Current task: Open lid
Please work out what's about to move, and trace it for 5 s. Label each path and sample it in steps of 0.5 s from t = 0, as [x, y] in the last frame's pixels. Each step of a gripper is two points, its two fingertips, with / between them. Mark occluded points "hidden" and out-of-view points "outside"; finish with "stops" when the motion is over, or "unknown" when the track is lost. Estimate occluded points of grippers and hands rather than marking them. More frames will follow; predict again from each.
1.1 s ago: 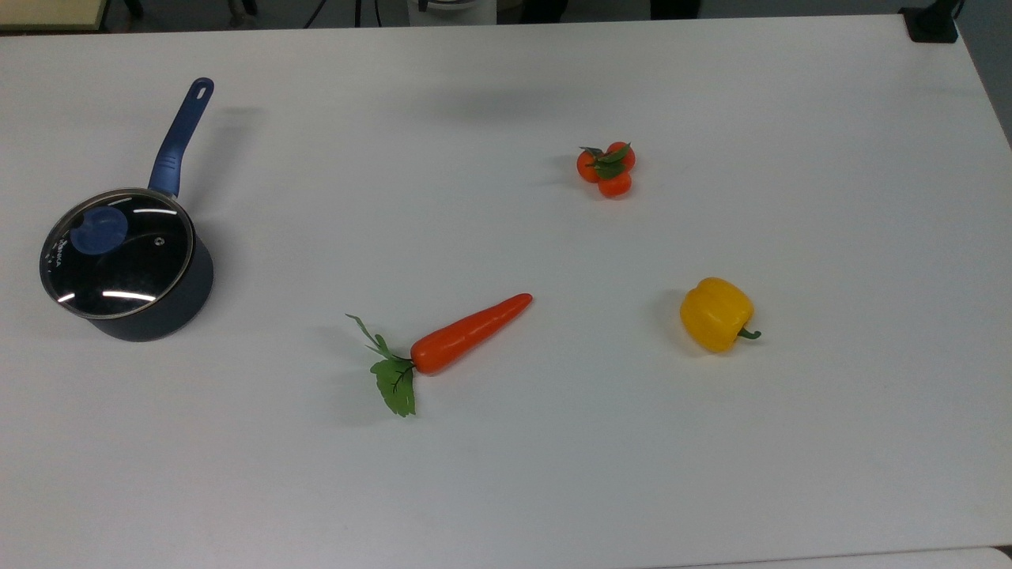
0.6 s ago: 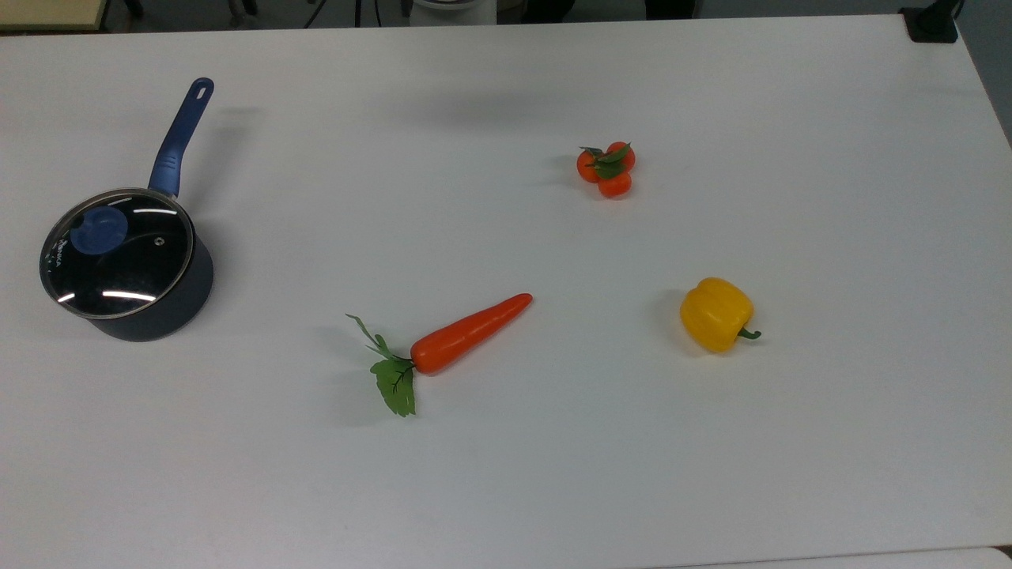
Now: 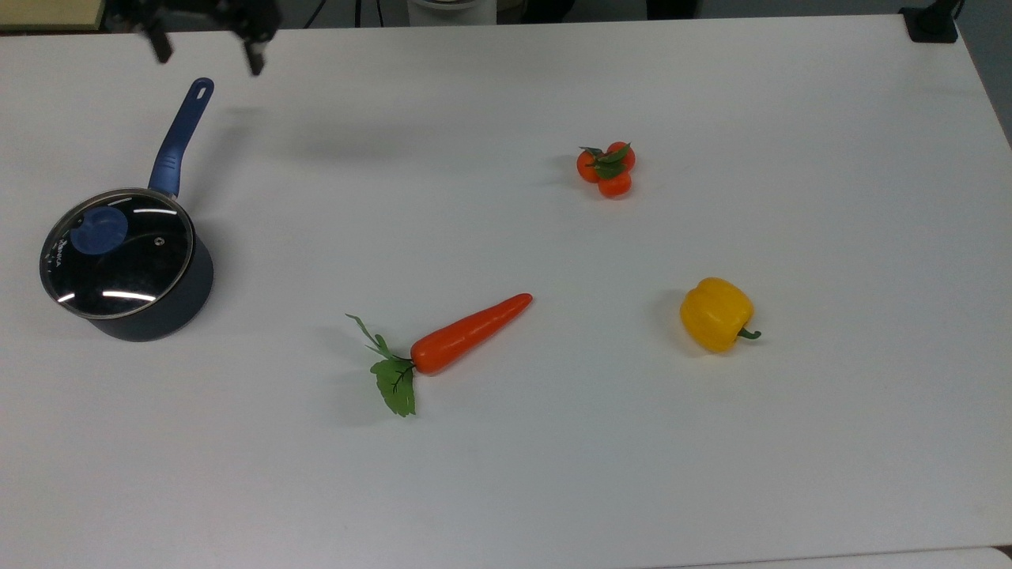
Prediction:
glass lid with blue knob: [117, 253] [117, 253] [117, 253] [117, 253] [117, 253] [117, 253] [115, 255] [109, 248] [229, 244] [365, 240] [412, 249]
gripper: [168, 59]/[253, 71] [66, 137]/[140, 158] [56, 190]/[127, 212] [69, 216]/[132, 239] [75, 222]/[129, 241] [75, 227]/[134, 241] [82, 231]/[128, 242] [63, 218]/[112, 229] [195, 219]/[246, 224] [348, 221]/[395, 220] [388, 236]/[433, 234]

